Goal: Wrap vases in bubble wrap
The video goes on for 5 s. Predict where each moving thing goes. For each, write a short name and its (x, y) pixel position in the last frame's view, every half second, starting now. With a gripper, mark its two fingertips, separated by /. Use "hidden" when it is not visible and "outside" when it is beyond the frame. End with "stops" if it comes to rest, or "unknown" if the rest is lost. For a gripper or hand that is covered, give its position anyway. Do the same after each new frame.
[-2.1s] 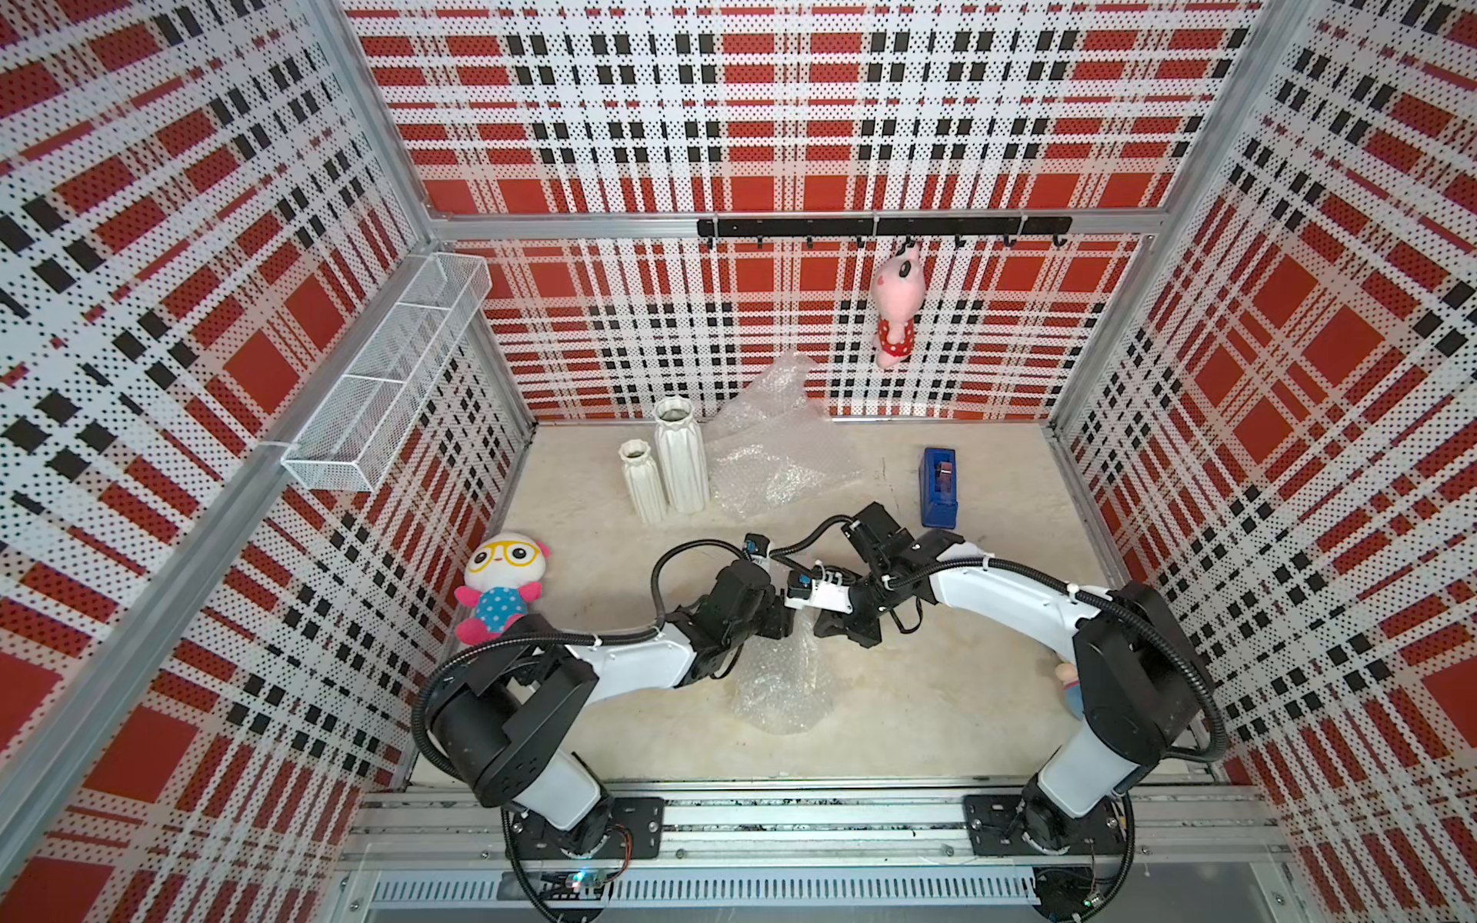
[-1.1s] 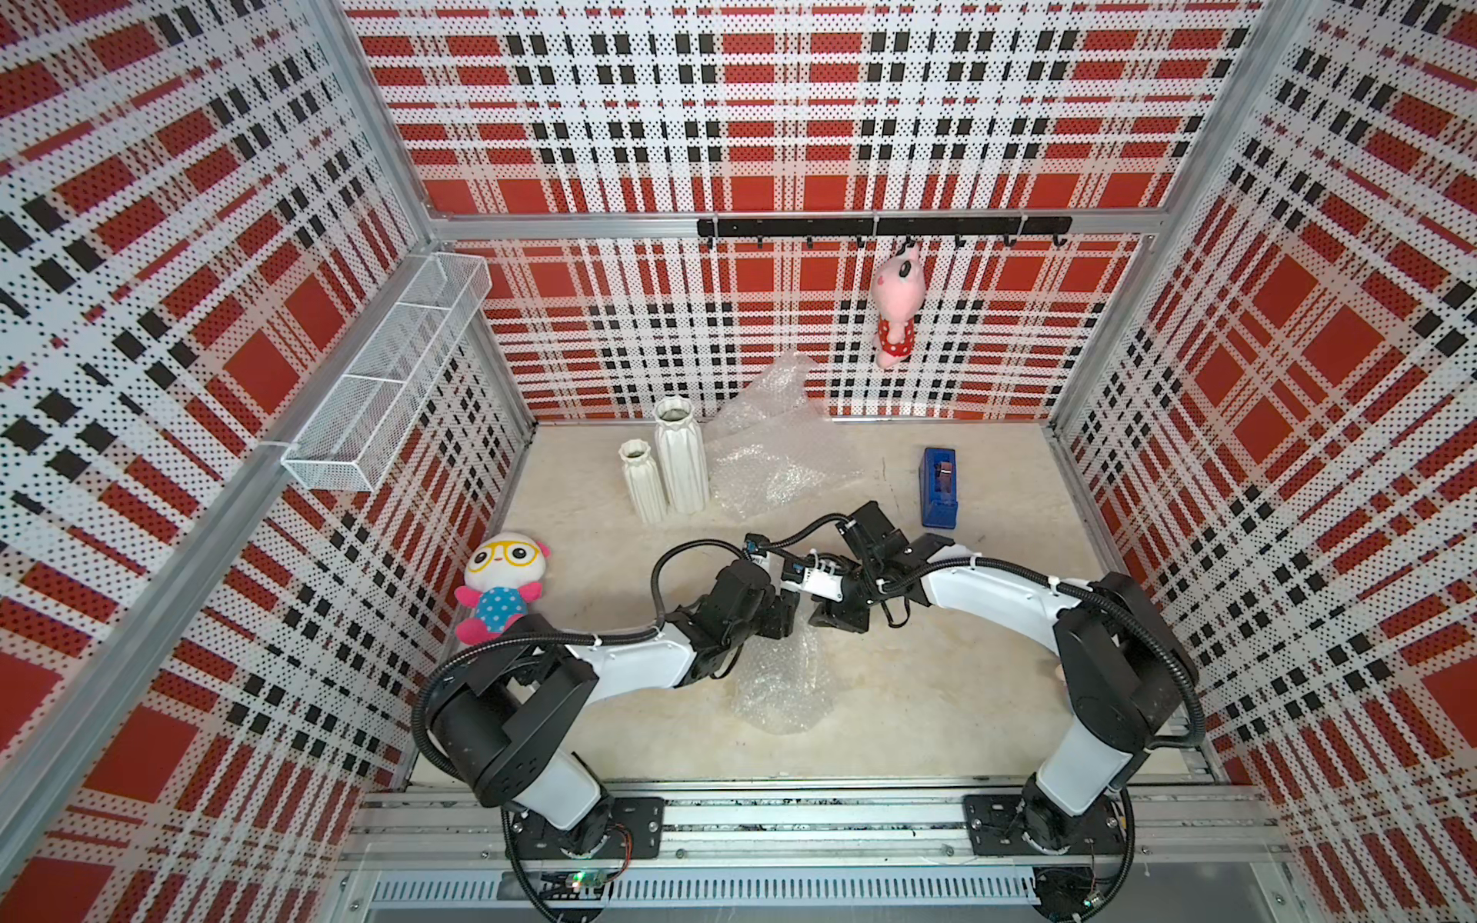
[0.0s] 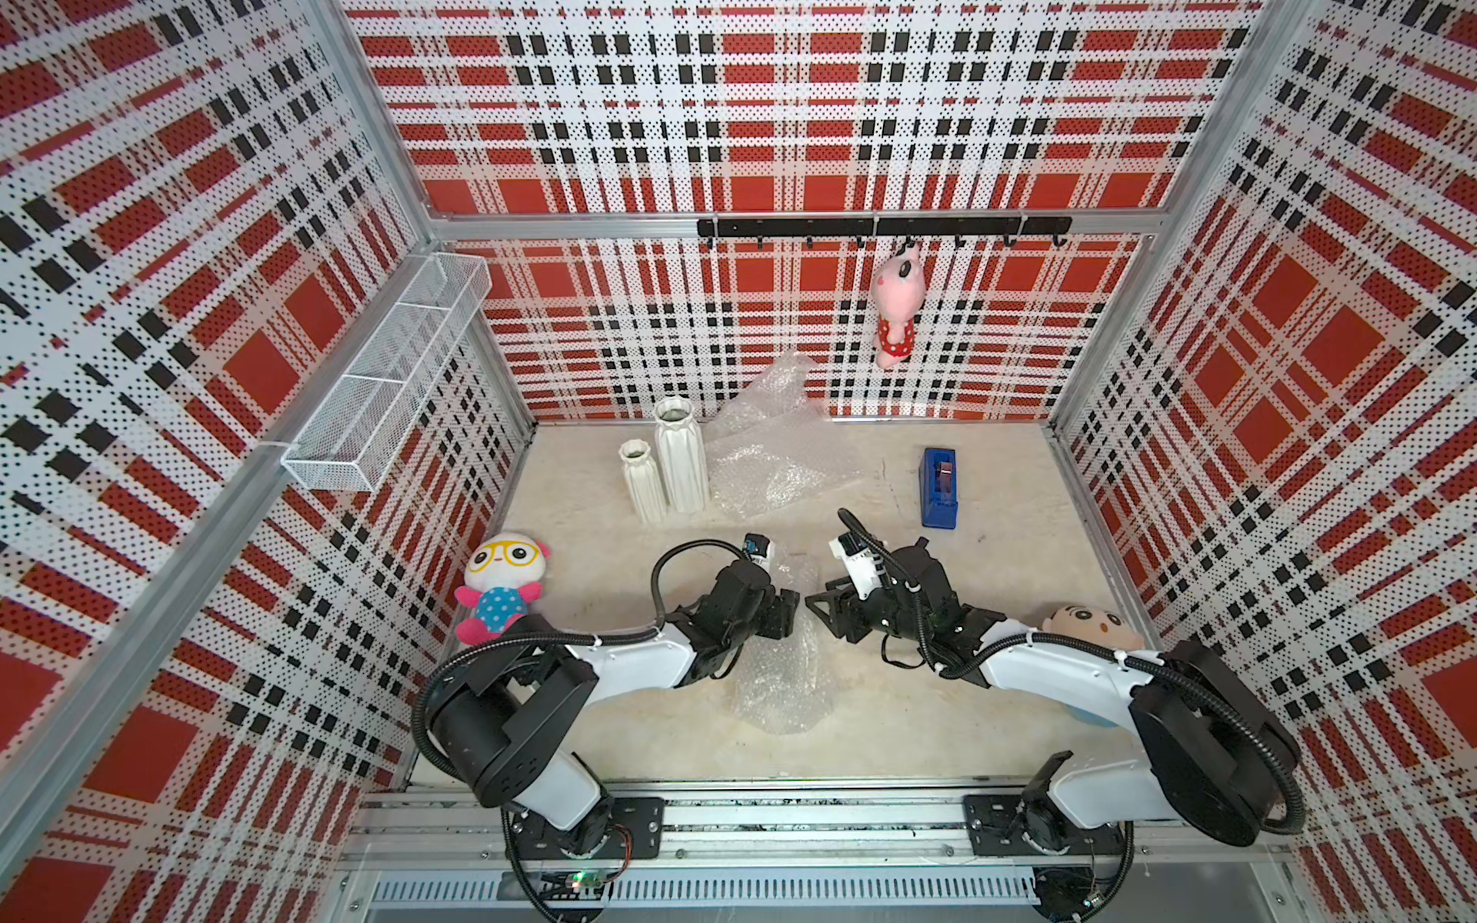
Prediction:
robot's right gripper: (806, 602)/(826, 588) (803, 616)/(821, 606) (793, 629)/(811, 621) (788, 638)/(808, 629) (797, 626)/(818, 613) (798, 636)/(808, 630) (788, 636)/(807, 628) (787, 637)/(814, 622) (831, 600)/(866, 586) stops

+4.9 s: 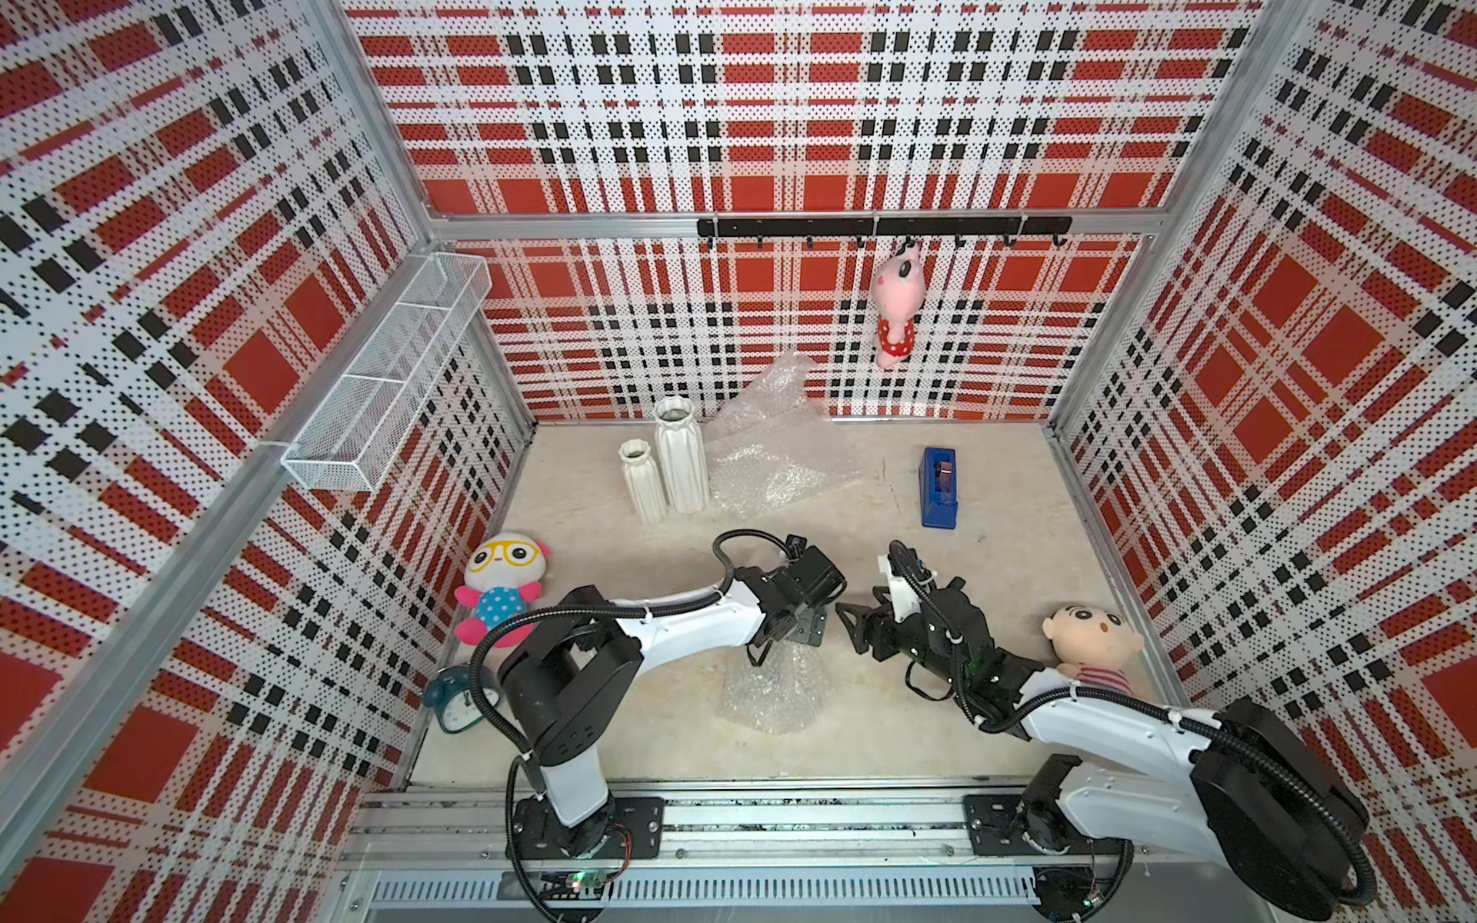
bubble-wrapped vase bundle: (778, 671) (752, 662) (671, 621) (621, 579) (604, 559) (598, 553) stops
bubble wrap sheet: (782, 461) (782, 461) (782, 461) (782, 461) (782, 461) (782, 461) (782, 461) (782, 461) (788, 463) (798, 480) (828, 531)
robot's left gripper: (755, 606)/(810, 620) (729, 602)/(769, 604) (609, 585)/(645, 567) (560, 553)/(595, 534) (547, 537)/(594, 511) (553, 500)/(603, 462) (543, 535)/(591, 496) (547, 545)/(591, 506) (555, 544)/(599, 506) (615, 546)/(661, 517) (692, 563)/(744, 549)
robot's right gripper: (838, 606)/(874, 591) (839, 605)/(876, 590) (848, 600)/(886, 583) (852, 590)/(891, 571) (854, 584)/(906, 565) (841, 502)/(895, 500) (747, 510)/(791, 502) (729, 505)/(764, 501) (750, 514)/(752, 513) (790, 514)/(792, 514) (825, 599)/(827, 598)

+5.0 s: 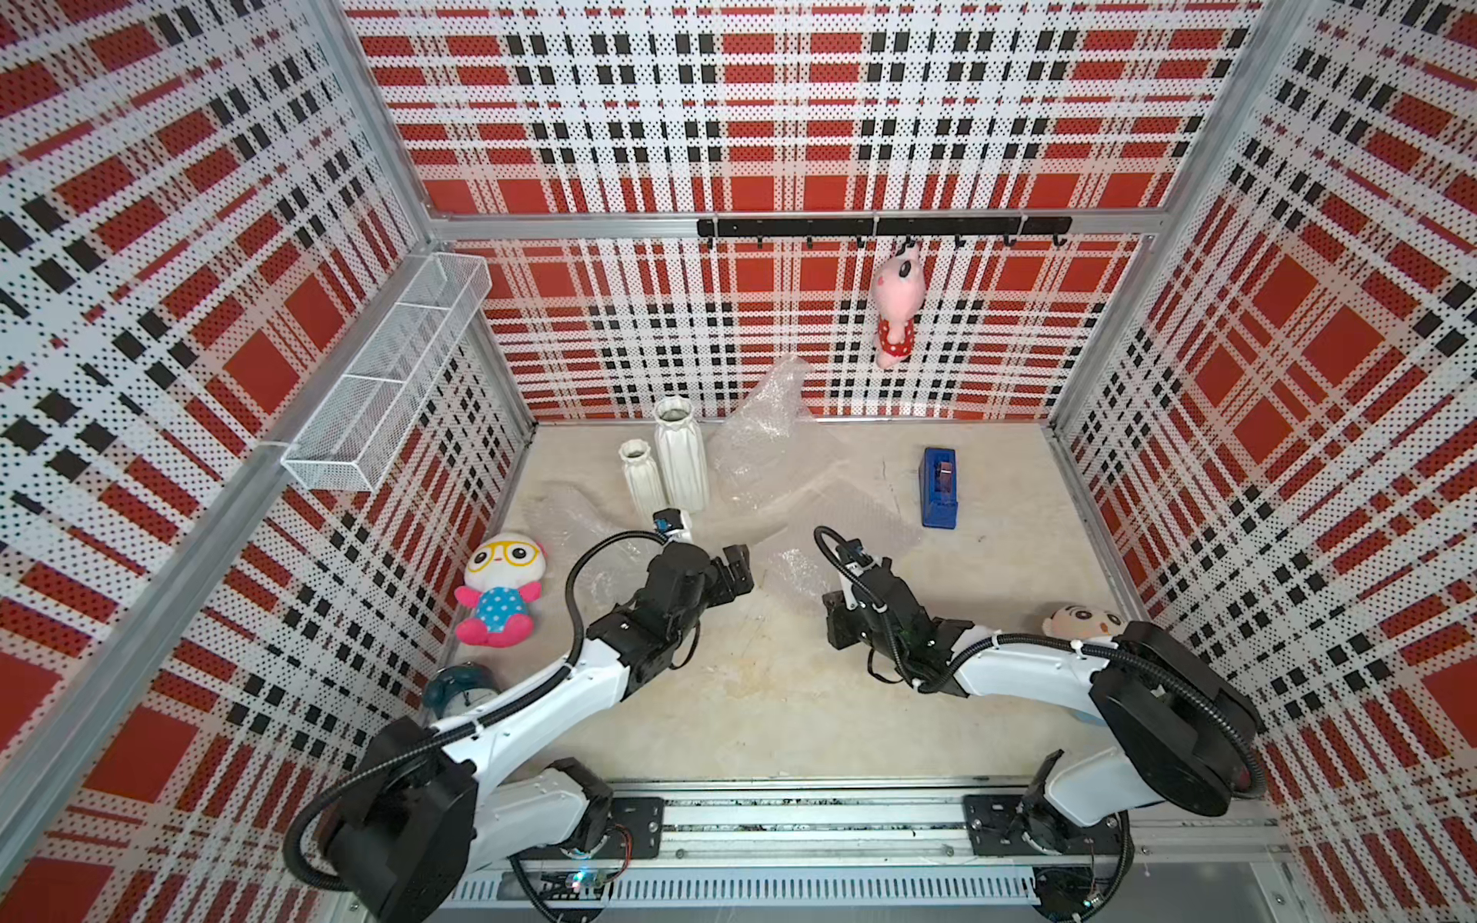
bubble wrap sheet: (828, 531) (835, 551) (835, 551) (835, 551) (828, 539) (835, 530) (833, 545) (828, 558) (823, 565) (819, 564) (809, 580)
robot's left gripper: (692, 563)/(744, 549) (721, 571)/(769, 553) (739, 579)/(775, 559) (764, 557)/(771, 553) (774, 504)/(775, 504) (785, 495)/(786, 495) (777, 523)/(778, 524) (740, 517)/(741, 518) (721, 511)/(723, 512) (706, 486)/(708, 487) (723, 466)/(725, 466)
robot's right gripper: (825, 598)/(827, 598) (826, 621)/(827, 620) (819, 622)/(820, 622) (818, 623)/(820, 623) (828, 601)/(850, 592) (889, 544)/(938, 524) (880, 555)/(919, 521) (883, 552)/(894, 526) (908, 546)/(909, 543) (945, 515)/(946, 512) (878, 489)/(880, 489)

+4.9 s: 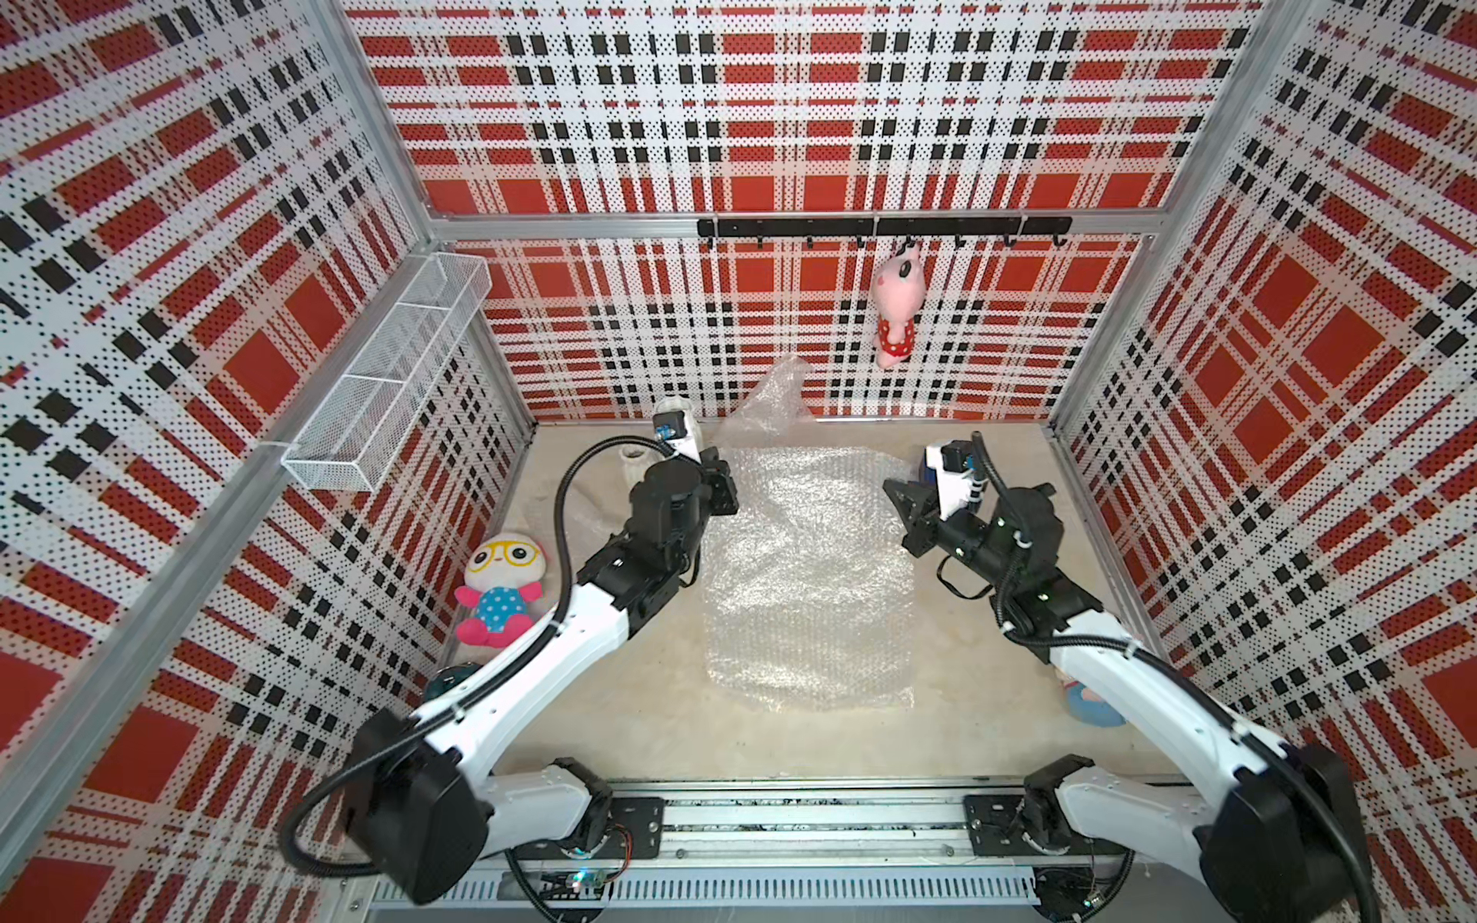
robot's left gripper: (714, 452)/(715, 452) (747, 481)/(765, 480) (706, 471)/(754, 462) (604, 444)/(652, 418) (583, 457)/(618, 436) (596, 458)/(622, 444) (607, 454)/(622, 446) (618, 449)/(627, 445) stops
robot's right gripper: (885, 484)/(887, 483) (865, 504)/(875, 502) (868, 506)/(902, 497) (873, 537)/(908, 527) stops

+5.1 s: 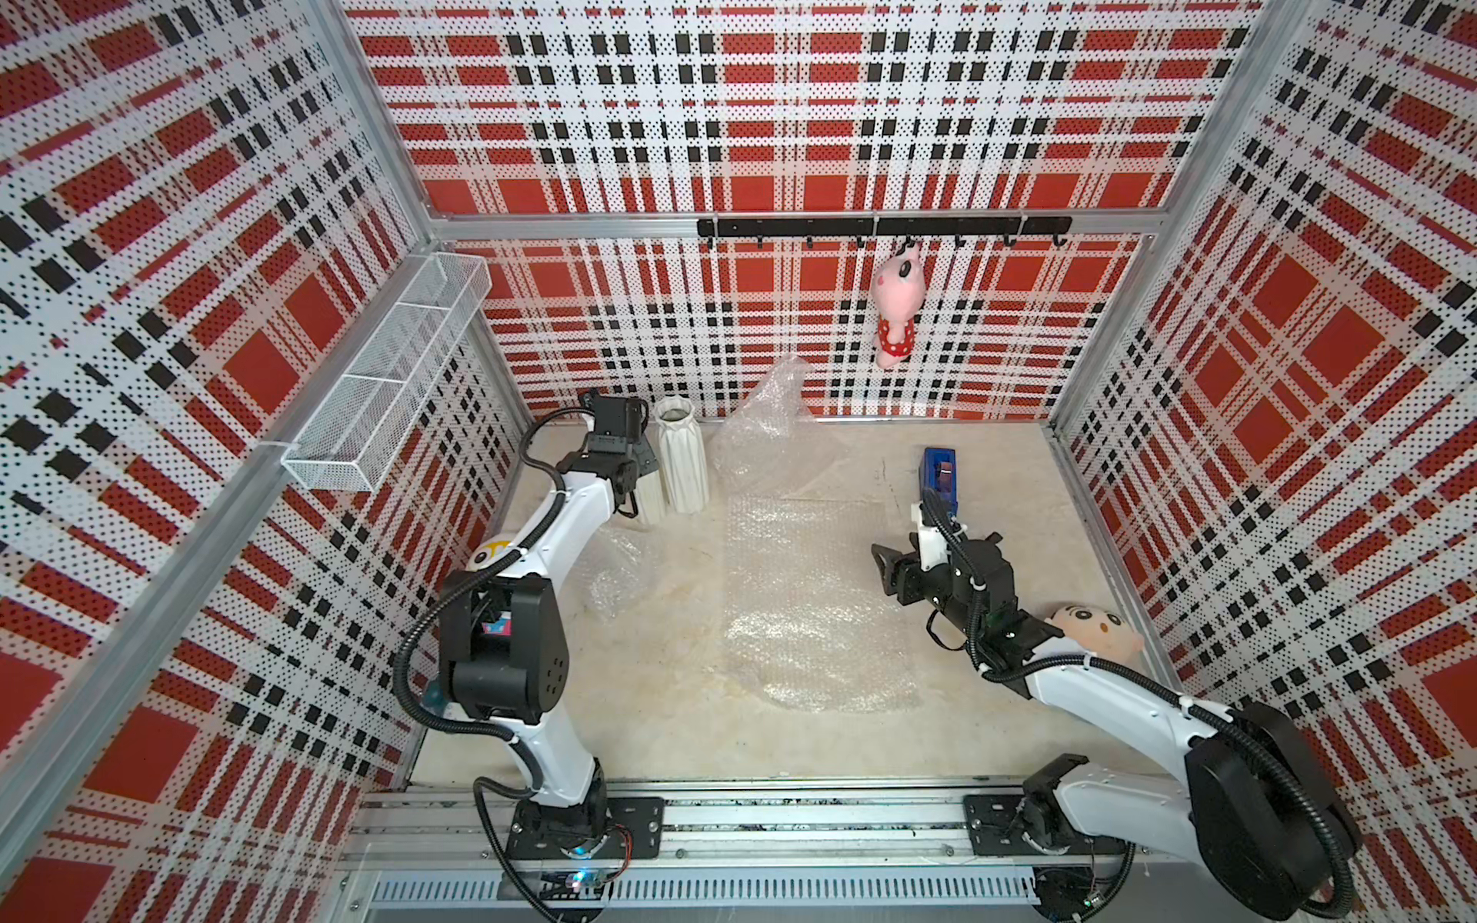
small white ribbed vase: (644, 480) (644, 480) (646, 481) (647, 482) (649, 482) (649, 482) (649, 482) (649, 482) (646, 482) (639, 480) (702, 487)
robot's left gripper: (622, 459)/(628, 456) (610, 469)/(637, 456) (599, 475)/(643, 454) (586, 478)/(638, 456) (587, 494)/(640, 493) (609, 471)/(656, 482) (620, 457)/(662, 471) (631, 465)/(663, 475) (630, 468)/(659, 476) (611, 476)/(645, 476) (679, 463)/(718, 464)
robot's right gripper: (874, 547)/(910, 537) (873, 547)/(909, 536) (871, 548)/(907, 537) (868, 548)/(905, 536) (861, 550)/(896, 538) (859, 553)/(895, 540) (860, 554)/(896, 541) (861, 553)/(898, 541) (862, 552)/(900, 540) (858, 554)/(896, 540) (832, 570)/(868, 541)

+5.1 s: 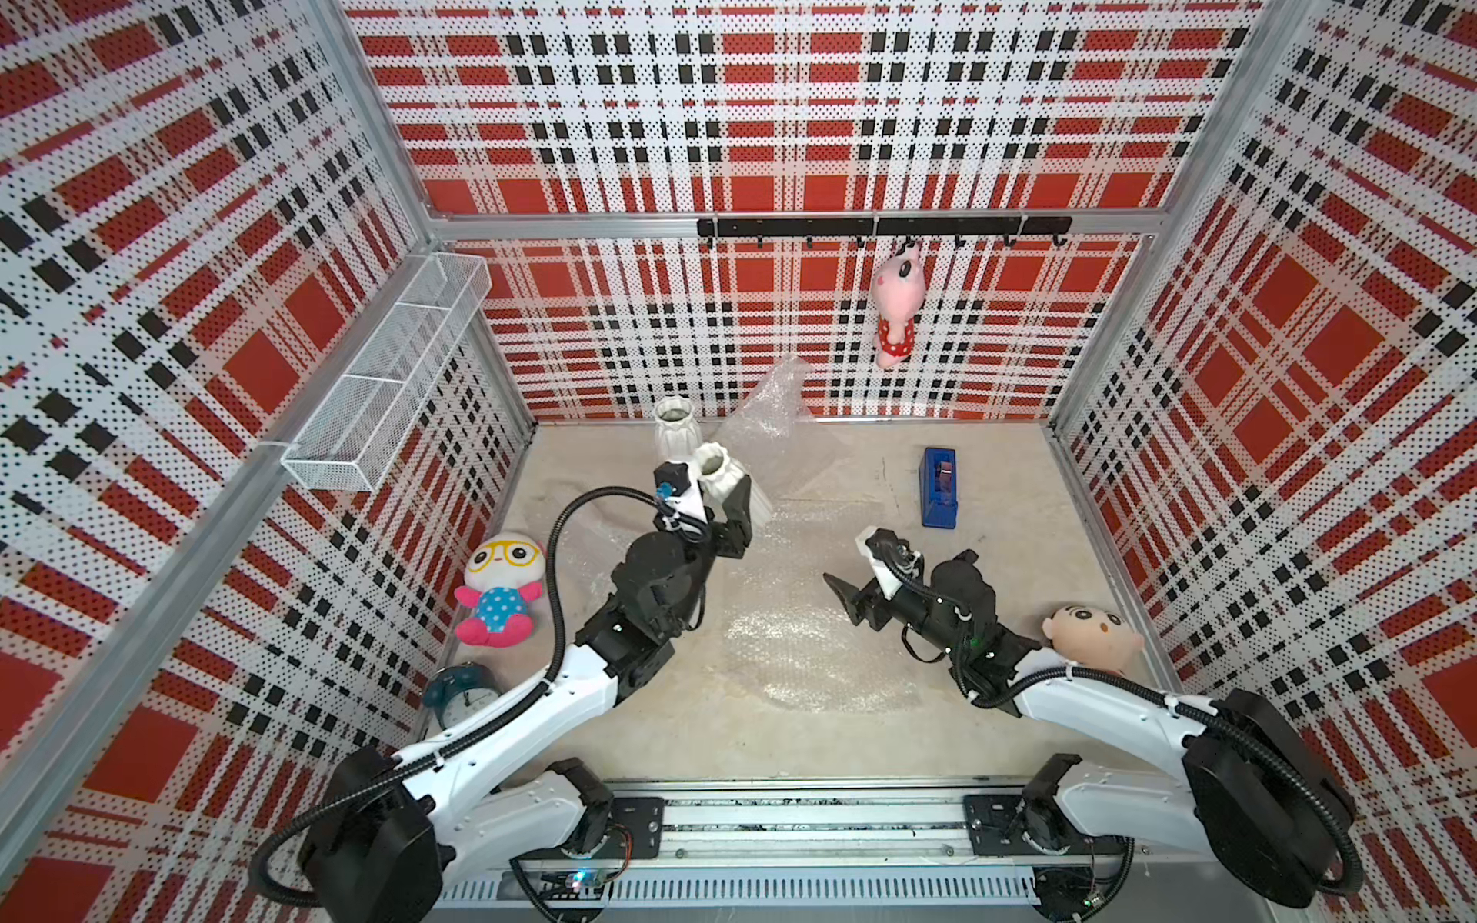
small white ribbed vase: (720, 489) (798, 551) (803, 563) (805, 570) (800, 586) (805, 628) (808, 651) (810, 643) (819, 645) (826, 651) (828, 655)
robot's left gripper: (707, 476)/(746, 478) (788, 543)/(822, 551) (787, 551)/(817, 556) (786, 555)/(814, 556) (696, 529)/(734, 514) (685, 566)/(729, 552) (722, 590)/(761, 585) (736, 604)/(775, 602) (755, 616)/(796, 618) (759, 634)/(801, 636) (763, 641)/(807, 643)
robot's right gripper: (824, 577)/(859, 542) (813, 595)/(845, 553) (808, 598)/(836, 560) (807, 601)/(830, 569) (816, 618)/(833, 583) (837, 663)/(845, 625) (844, 680)/(849, 642) (838, 663)/(848, 612) (831, 658)/(848, 607) (858, 630)/(895, 621) (856, 649)/(894, 654)

